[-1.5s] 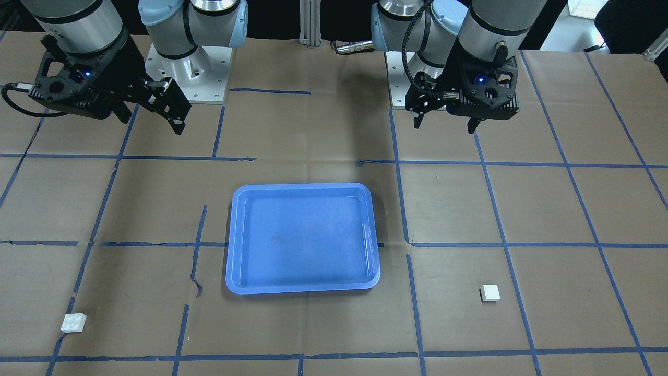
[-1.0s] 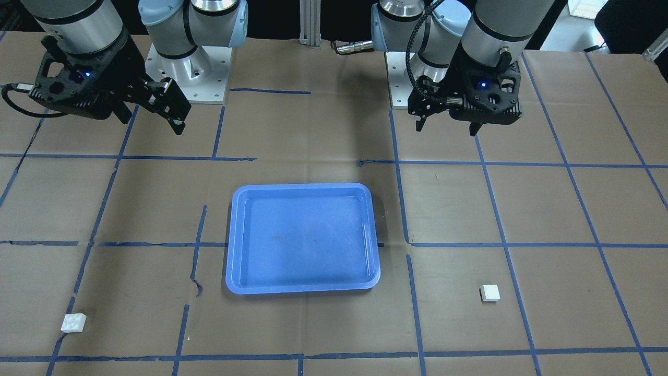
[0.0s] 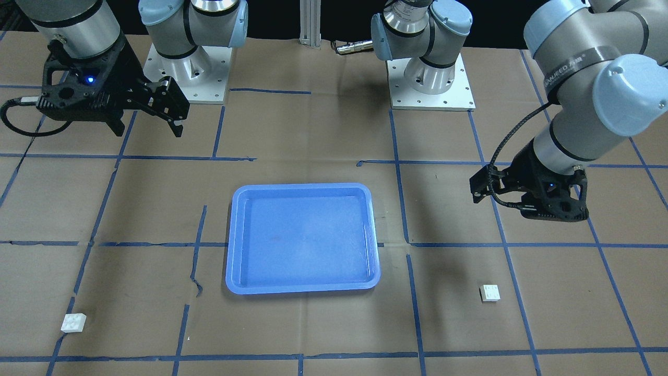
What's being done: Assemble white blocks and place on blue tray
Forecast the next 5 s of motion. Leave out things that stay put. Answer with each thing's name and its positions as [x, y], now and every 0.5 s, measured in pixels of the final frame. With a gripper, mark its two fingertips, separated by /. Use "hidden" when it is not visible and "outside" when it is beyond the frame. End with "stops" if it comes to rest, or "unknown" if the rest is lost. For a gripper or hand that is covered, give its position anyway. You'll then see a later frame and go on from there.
white block: [490, 294] [490, 294] [491, 295] [492, 296] [473, 287] [452, 277] [382, 248] [335, 235] [321, 233] [313, 233] [311, 233]
robot's left gripper: [519, 201]/[474, 198] [526, 261]/[485, 255] [517, 292]/[479, 286] [509, 295]/[476, 290] [497, 293]/[483, 291] [469, 283]/[454, 277] [389, 257]/[377, 247] [339, 240]/[334, 227] [314, 238]/[312, 225] [312, 240]/[311, 226] [313, 246]/[310, 215]
robot's right gripper: [179, 136]/[126, 135] [173, 146]/[120, 164] [132, 158]/[89, 193] [59, 201]/[30, 250] [4, 269]/outside [37, 298]/[19, 349] [74, 297]/[59, 343] [83, 298]/[71, 342] [82, 305]/[73, 340] [80, 311]/[72, 340] [78, 320]/[73, 336]

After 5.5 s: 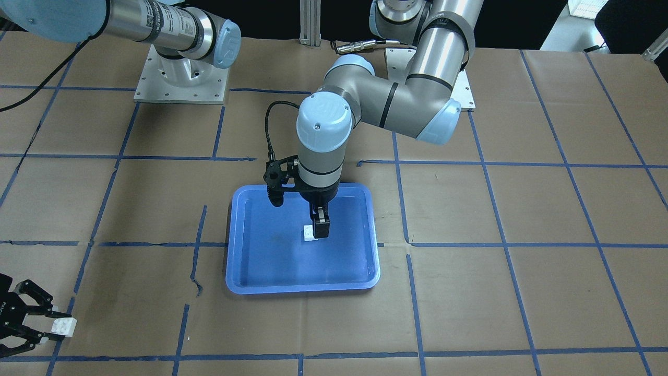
white block: [64, 327] [67, 302] [133, 271] [202, 241] [267, 229] [279, 230] [283, 232] [284, 232] [284, 232] [285, 230] [287, 226]
robot's left gripper: [316, 233]/[311, 199] [338, 187]/[328, 151] [382, 125]/[361, 88] [434, 120]/[392, 93] [459, 119]/[405, 110] [471, 99]/[417, 96] [480, 95]/[428, 92] [481, 93]/[428, 90] stops
robot's right gripper: [69, 319]/[63, 337] [75, 291]/[69, 310] [142, 247]/[139, 264] [221, 231]/[219, 246] [274, 224]/[272, 238] [286, 224]/[284, 237] [287, 227]/[285, 241] [287, 227]/[285, 240] [287, 227]/[285, 240] [287, 225]/[285, 239] [290, 221]/[288, 234]

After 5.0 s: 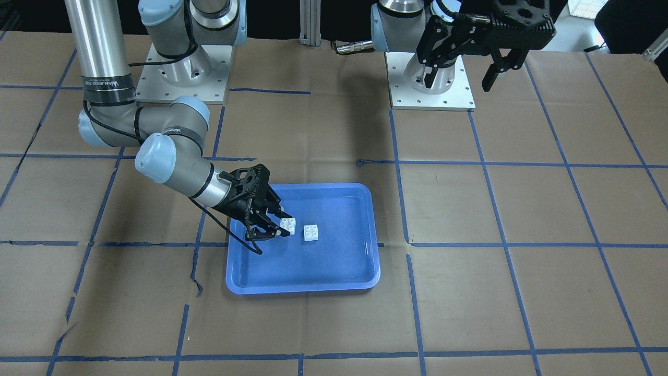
white block: [287, 226] [288, 229] [289, 233] [292, 227] [296, 221] [298, 218] [297, 226] [296, 230] stops
robot's right gripper: [290, 221]/[288, 234] [291, 225]/[289, 238] [292, 228]/[290, 241] [293, 226]/[291, 239] [300, 211]/[299, 223] [301, 213]/[300, 226] [301, 223]/[299, 235] [295, 227]/[293, 240] [293, 228]/[291, 241] [296, 227]/[294, 240] [297, 226]/[296, 239]

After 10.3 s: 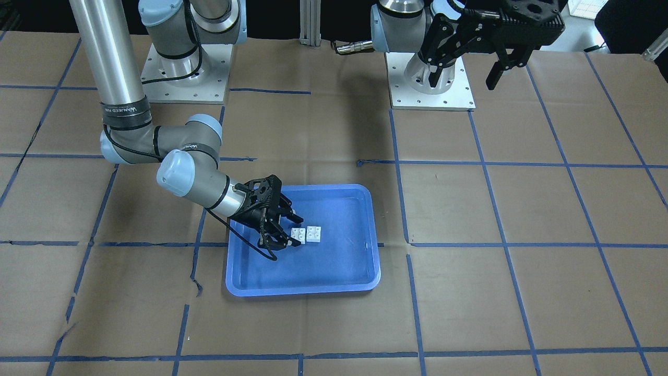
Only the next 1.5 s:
robot's right gripper: [300, 218]/[296, 247] [299, 216]/[294, 249] [294, 221]/[285, 255] [289, 222]/[277, 258]

